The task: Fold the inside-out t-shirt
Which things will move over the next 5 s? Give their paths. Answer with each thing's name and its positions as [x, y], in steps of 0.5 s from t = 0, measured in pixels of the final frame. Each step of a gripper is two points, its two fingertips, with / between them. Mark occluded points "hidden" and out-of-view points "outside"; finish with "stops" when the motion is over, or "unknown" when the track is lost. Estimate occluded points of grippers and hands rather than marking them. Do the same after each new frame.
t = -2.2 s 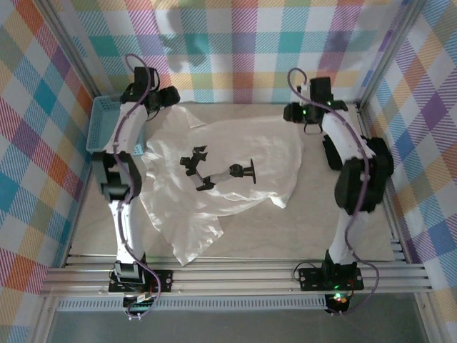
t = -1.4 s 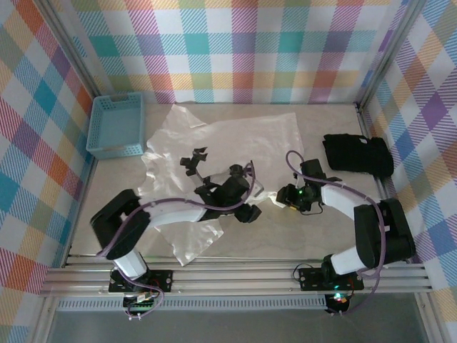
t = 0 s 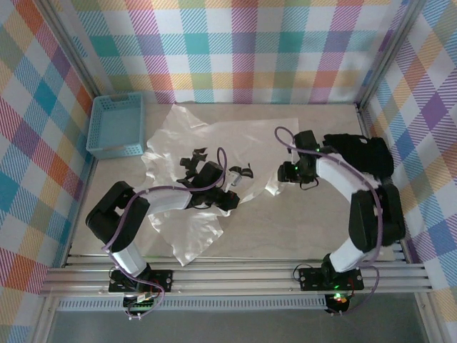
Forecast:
robot's left gripper: [238, 202]/[238, 202] [238, 203]/[238, 203] [234, 196]/[234, 196] [235, 193]/[235, 193] [236, 195]/[236, 195] [235, 194]/[235, 194] [234, 194]/[234, 194] [234, 194]/[234, 194] [220, 191]/[221, 191] stops
robot's right gripper: [281, 178]/[293, 179] [270, 180]/[276, 181] [280, 161]/[281, 161] [282, 156]/[288, 155] [264, 178]/[280, 173] [294, 160]/[300, 159] [281, 172]/[293, 171] [291, 171]/[292, 171] [275, 172]/[275, 172] [292, 175]/[298, 176] [276, 184]/[288, 181]

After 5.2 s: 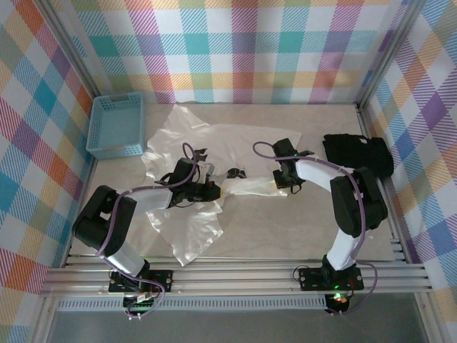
white t-shirt: [205, 174] [202, 173] [201, 171] [202, 172] [203, 172] [203, 172] [201, 173] [201, 174] [207, 179] [211, 182] [211, 182]
robot's left gripper: [221, 193]/[221, 193] [221, 193]/[221, 193] [223, 187]/[223, 187] [222, 189]/[222, 189] [222, 190]/[222, 190] [222, 190]/[222, 190] [223, 190]/[223, 190] [218, 182]/[218, 182] [217, 196]/[217, 196] [220, 204]/[220, 204] [220, 204]/[220, 204]
robot's right gripper: [282, 182]/[291, 180] [292, 174]/[293, 174] [275, 152]/[276, 152] [278, 154]/[279, 154] [285, 162]/[292, 164] [278, 171]/[287, 170] [297, 154]/[297, 154] [289, 170]/[289, 170] [294, 214]/[295, 214] [287, 200]/[296, 204] [282, 204]/[286, 205]

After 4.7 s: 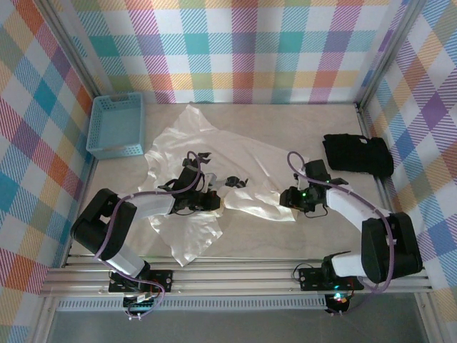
robot's left gripper: [220, 204]/[220, 204] [221, 204]/[221, 204] [233, 207]/[233, 207] [229, 209]/[229, 209] [227, 209]/[227, 209] [227, 209]/[227, 209] [227, 209]/[227, 209] [227, 208]/[227, 208] [229, 207]/[229, 207] [212, 189]/[223, 189] [202, 180]/[213, 175]
robot's right gripper: [282, 202]/[290, 205] [285, 202]/[286, 202] [302, 176]/[303, 176] [298, 203]/[299, 204] [295, 208]/[301, 212] [289, 198]/[300, 201] [286, 200]/[299, 200] [294, 199]/[294, 199] [295, 186]/[296, 187] [302, 163]/[302, 164] [302, 162]/[303, 162]

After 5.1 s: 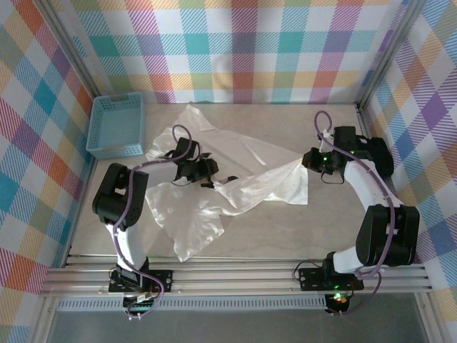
white t-shirt: [212, 179] [217, 167] [218, 166] [218, 166] [218, 166] [208, 160] [191, 148] [230, 163] [241, 170] [240, 173] [240, 177]
robot's left gripper: [205, 175]/[216, 170] [209, 161]/[221, 157] [193, 218]/[205, 219] [193, 229]/[205, 231] [198, 230]/[200, 231] [170, 164]/[171, 164] [54, 81]/[54, 81] [127, 63]/[127, 63] [112, 57]/[112, 57] [28, 80]/[28, 80] [119, 41]/[119, 41]
robot's right gripper: [304, 161]/[304, 161] [309, 153]/[310, 154] [308, 157]/[308, 157] [307, 159]/[307, 159] [307, 159]/[307, 159] [314, 141]/[315, 141] [358, 98]/[358, 98] [346, 81]/[347, 81] [357, 77]/[357, 77] [395, 101]/[396, 101] [366, 80]/[367, 80]

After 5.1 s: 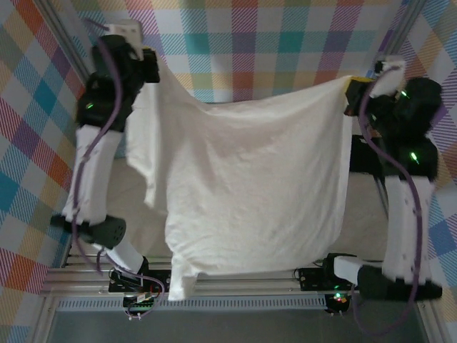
white t-shirt: [240, 177] [222, 176] [222, 177] [225, 177] [237, 177] [240, 177] [240, 177] [238, 175] stops
robot's left gripper: [143, 51]/[143, 51] [176, 96]/[187, 95] [175, 115]/[186, 109] [169, 164]/[181, 158] [164, 178]/[177, 172] [175, 165]/[188, 160] [179, 138]/[191, 133] [180, 136]/[192, 132] [174, 132]/[187, 128] [167, 137]/[180, 131] [174, 149]/[186, 144]
robot's right gripper: [352, 79]/[353, 79] [305, 100]/[312, 102] [275, 141]/[283, 142] [286, 165]/[293, 168] [307, 161]/[313, 165] [295, 157]/[303, 161] [292, 157]/[300, 161] [292, 158]/[300, 162] [292, 160]/[301, 164] [283, 172]/[292, 176] [278, 172]/[288, 176]

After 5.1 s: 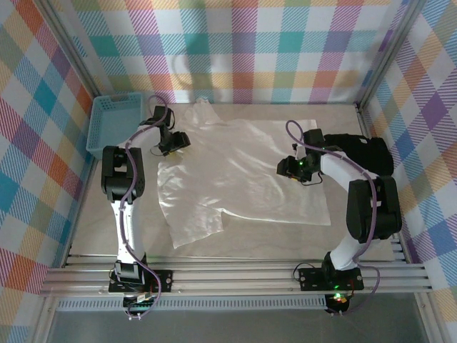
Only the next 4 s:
robot's left gripper: [173, 150]/[185, 145] [164, 149]/[177, 144] [163, 147]/[176, 142] [169, 163]/[180, 155] [176, 144]/[187, 137] [178, 129]/[189, 123] [173, 135]/[185, 128] [184, 156]/[197, 149] [177, 178]/[191, 173]
robot's right gripper: [279, 172]/[289, 176] [281, 173]/[292, 176] [284, 174]/[295, 178] [296, 188]/[307, 194] [291, 181]/[301, 187] [293, 180]/[304, 186] [303, 200]/[314, 206] [309, 220]/[319, 227] [314, 224]/[317, 225]

